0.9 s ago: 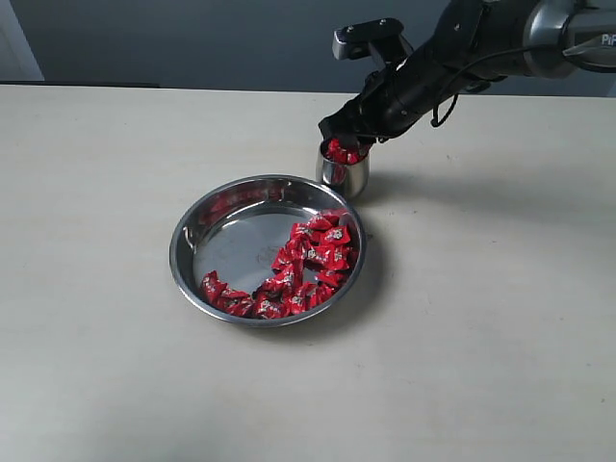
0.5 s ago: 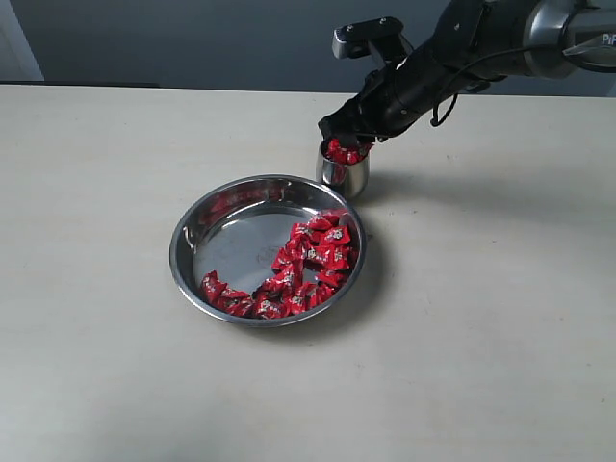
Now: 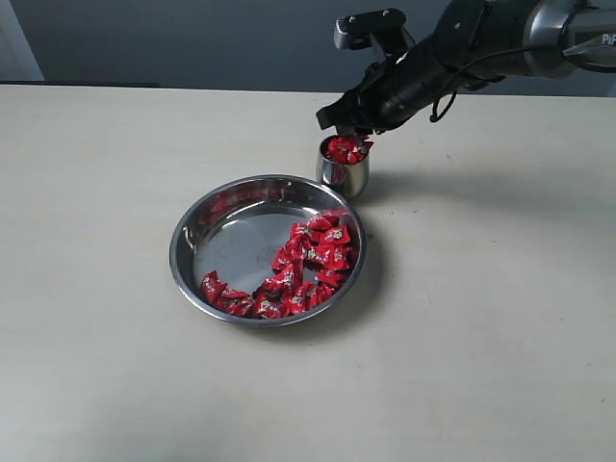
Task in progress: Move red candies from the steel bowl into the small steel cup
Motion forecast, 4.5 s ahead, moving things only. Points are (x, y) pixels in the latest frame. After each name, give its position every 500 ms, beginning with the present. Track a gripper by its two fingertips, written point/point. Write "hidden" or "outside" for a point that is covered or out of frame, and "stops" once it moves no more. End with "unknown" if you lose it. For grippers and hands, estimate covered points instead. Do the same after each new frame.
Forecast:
robot's right gripper: (336, 130)/(355, 125) (330, 125)/(350, 121) (327, 124)/(346, 120) (355, 16)/(355, 16) (517, 103)/(517, 103) outside outside outside stops

